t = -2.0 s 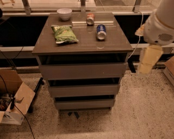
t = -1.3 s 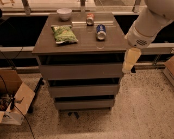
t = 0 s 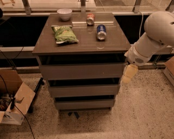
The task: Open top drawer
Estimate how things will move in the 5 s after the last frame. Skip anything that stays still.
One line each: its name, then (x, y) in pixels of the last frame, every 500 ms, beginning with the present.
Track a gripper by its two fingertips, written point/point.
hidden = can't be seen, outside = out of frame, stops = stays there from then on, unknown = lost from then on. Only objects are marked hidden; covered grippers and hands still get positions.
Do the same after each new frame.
robot gripper: (125, 55)/(124, 83) (120, 59)/(119, 86) (116, 60)/(115, 85) (114, 59)/(112, 82) (114, 61)/(111, 80) (113, 63)/(110, 77) (113, 64)/(111, 72) (112, 66)/(111, 72) (111, 67)/(111, 72) (111, 67)/(110, 73) (112, 64)/(111, 78)

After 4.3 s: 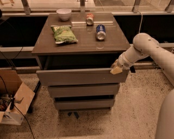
gray top drawer: (83, 70) (83, 70) (83, 70) (83, 70) (83, 70) (83, 71) (83, 73) (83, 75) (83, 75) stops
robot gripper: (111, 67)/(111, 72) (111, 65)/(111, 76) (114, 60)/(113, 83) (115, 61)/(114, 83) (115, 64)/(114, 85) (114, 67)/(113, 84) (112, 72)/(112, 80) (113, 75)/(114, 82) (114, 77)/(115, 83) (117, 77)/(117, 87) (120, 72)/(119, 94)

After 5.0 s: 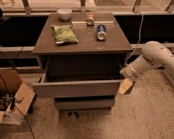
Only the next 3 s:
gray top drawer: (83, 76) (84, 77) (84, 78) (84, 80) (84, 82) (84, 83) (84, 85)
robot gripper: (120, 72)/(119, 94) (119, 76)/(120, 97) (117, 81)/(117, 96) (118, 85)/(118, 94) (119, 88)/(120, 97) (120, 91)/(121, 102) (122, 93)/(122, 108)

